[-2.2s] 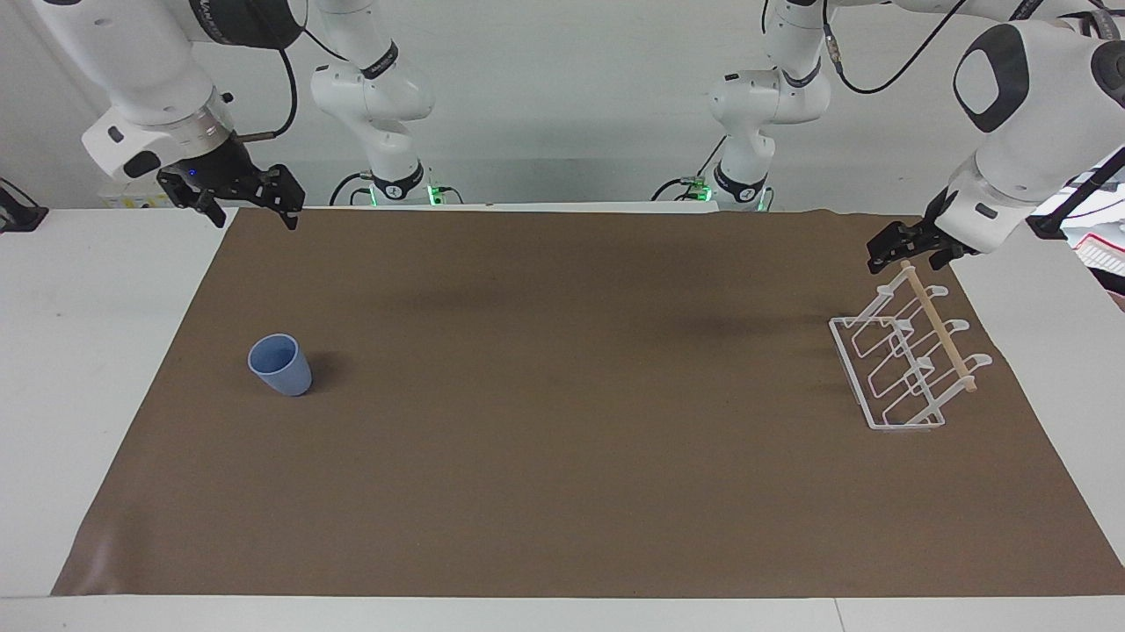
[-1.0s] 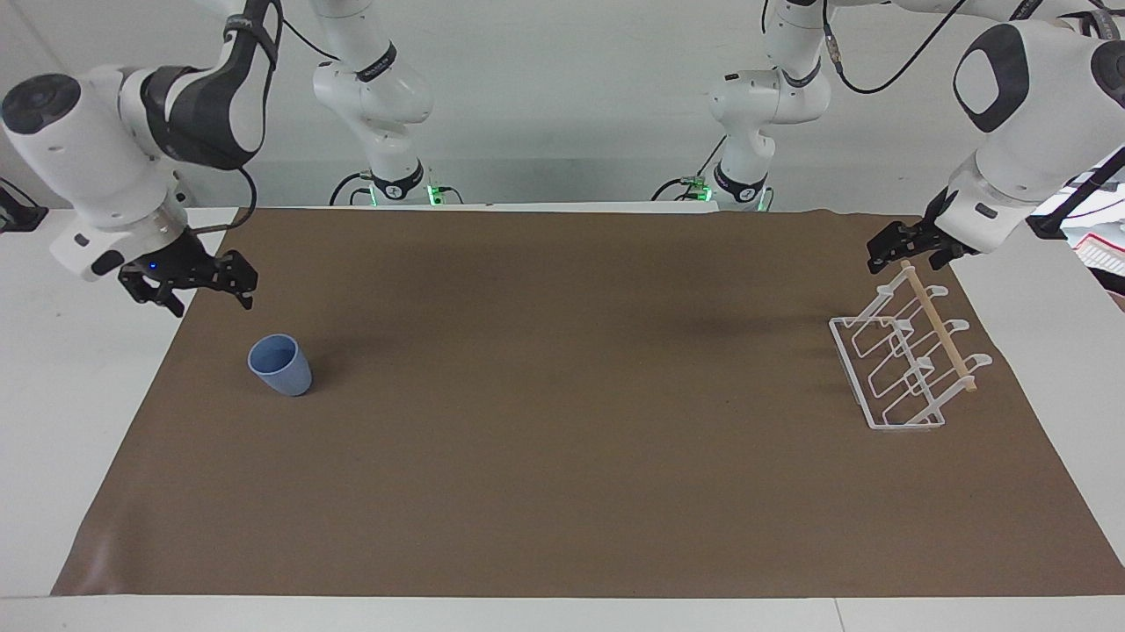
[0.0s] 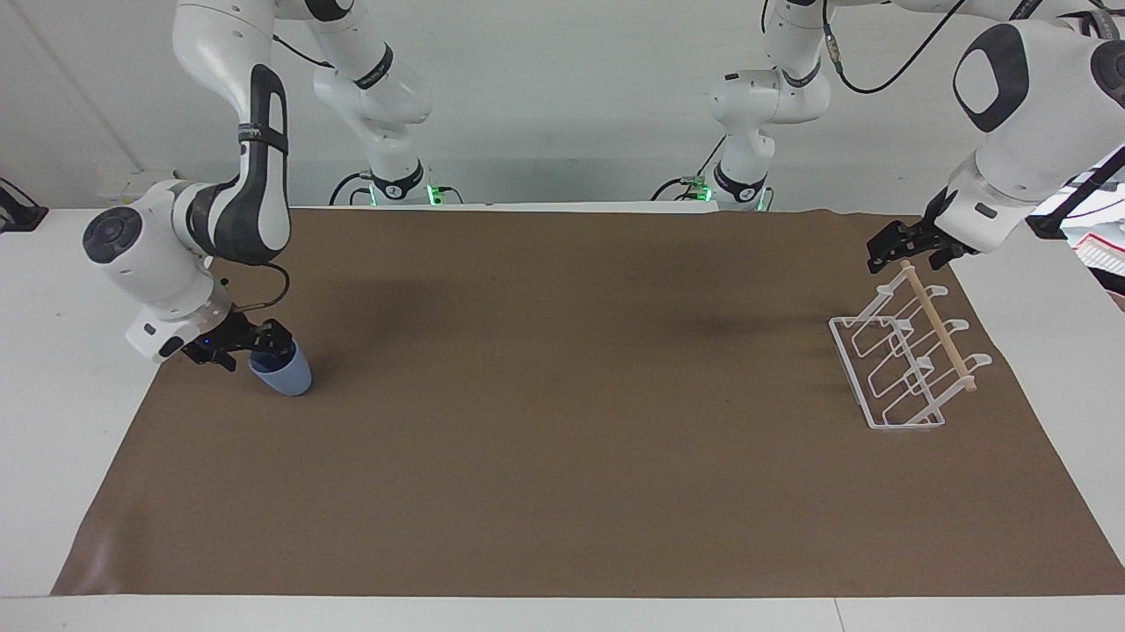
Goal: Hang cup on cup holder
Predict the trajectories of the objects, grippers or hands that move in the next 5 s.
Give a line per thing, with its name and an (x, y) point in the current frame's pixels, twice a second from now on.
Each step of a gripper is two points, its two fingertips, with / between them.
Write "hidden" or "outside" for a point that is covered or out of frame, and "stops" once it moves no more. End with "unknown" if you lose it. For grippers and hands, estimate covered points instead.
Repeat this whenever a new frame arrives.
blue plastic cup: (279, 363) (279, 363) (280, 362) (299, 346) (386, 297) (524, 247) (599, 237) (609, 246) stops
robot's left gripper: (876, 266)/(933, 262) (876, 266)/(933, 262) (876, 266)/(933, 262) (876, 266)/(933, 262) (876, 266)/(933, 262) (868, 266)/(925, 263) (813, 253)/(860, 249) (730, 244)/(750, 207) (687, 250)/(677, 199) (636, 251)/(619, 201) (634, 267)/(610, 218)
robot's right gripper: (236, 367)/(286, 359) (243, 371)/(281, 363) (262, 368)/(265, 368) (263, 357)/(265, 357) (355, 305)/(357, 304) (511, 256)/(513, 255) (588, 235)/(590, 234) (591, 257)/(592, 256) stops

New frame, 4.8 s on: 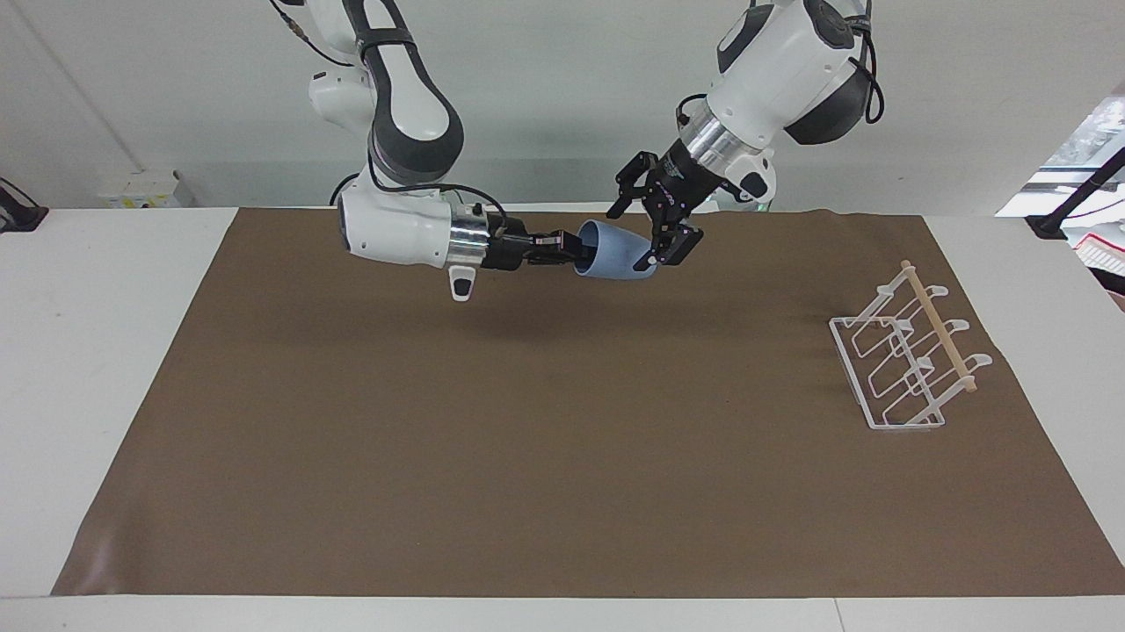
blue plastic cup: (615, 251) (615, 251) (615, 251) (613, 251) (612, 251) (629, 258) (661, 272) (761, 288) (859, 280) (947, 293) (967, 326)
robot's left gripper: (639, 266)/(613, 217) (627, 270)/(605, 223) (627, 278)/(604, 233) (624, 278)/(606, 239) (622, 277)/(605, 238) (623, 277)/(606, 238) (664, 293)/(647, 255) (767, 310)/(757, 274) (882, 299)/(878, 258) (961, 317)/(956, 270) (981, 352)/(968, 306)
robot's right gripper: (598, 255)/(600, 255) (597, 256)/(599, 256) (597, 255)/(599, 255) (597, 255)/(598, 255) (593, 257)/(601, 254) (552, 272)/(578, 262) (422, 289)/(464, 280) (303, 283)/(359, 285) (234, 233)/(298, 239) (219, 234)/(285, 236) (221, 232)/(287, 233)

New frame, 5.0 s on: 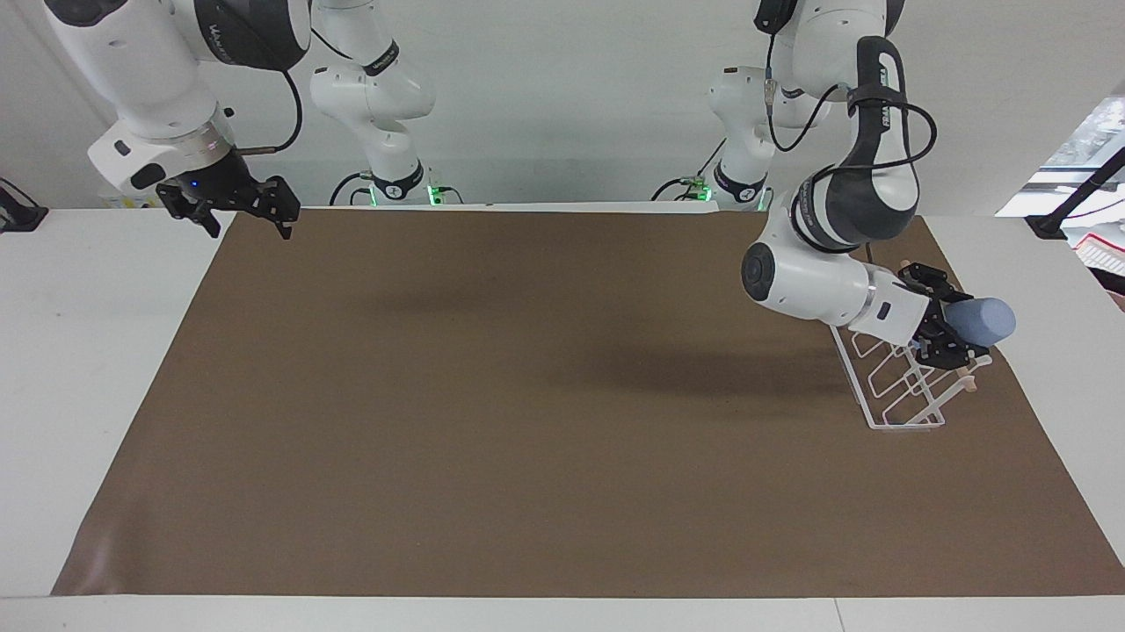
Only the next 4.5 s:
blue plastic cup: (969, 325) (951, 342) (937, 350) (935, 361) (913, 373) (902, 377) stops
robot's left gripper: (983, 350)/(970, 303) (968, 364)/(952, 320) (956, 369)/(941, 326) (953, 381)/(939, 339) (942, 387)/(926, 341) (959, 386)/(937, 338) (949, 340)/(928, 291) (856, 322)/(877, 276) (835, 292)/(875, 259) (844, 242)/(895, 226)

